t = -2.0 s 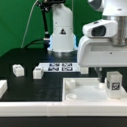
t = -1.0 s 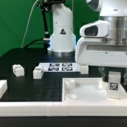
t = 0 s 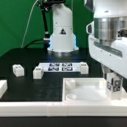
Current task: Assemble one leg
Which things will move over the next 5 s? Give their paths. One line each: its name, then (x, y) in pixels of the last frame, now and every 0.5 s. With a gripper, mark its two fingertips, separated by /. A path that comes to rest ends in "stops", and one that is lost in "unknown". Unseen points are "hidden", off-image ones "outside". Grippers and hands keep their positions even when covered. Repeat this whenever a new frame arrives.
robot gripper: (107, 79)/(117, 85) (104, 78)/(124, 89) (101, 80)/(126, 88) (98, 81)/(126, 85) (101, 82)/(124, 84) (104, 83)/(120, 83) (104, 82)/(120, 85) (105, 80)/(119, 87) (107, 79)/(121, 88) (105, 79)/(125, 90) (103, 80)/(126, 88)

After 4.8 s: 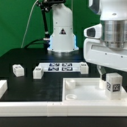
robot gripper: (104, 79)/(126, 89) (101, 82)/(126, 87) (100, 83)/(126, 84) (103, 84)/(123, 83) (104, 83)/(120, 85) (106, 81)/(120, 87) (108, 79)/(120, 88) (107, 79)/(125, 90) (103, 81)/(126, 90) (99, 83)/(126, 87) (100, 85)/(126, 85)

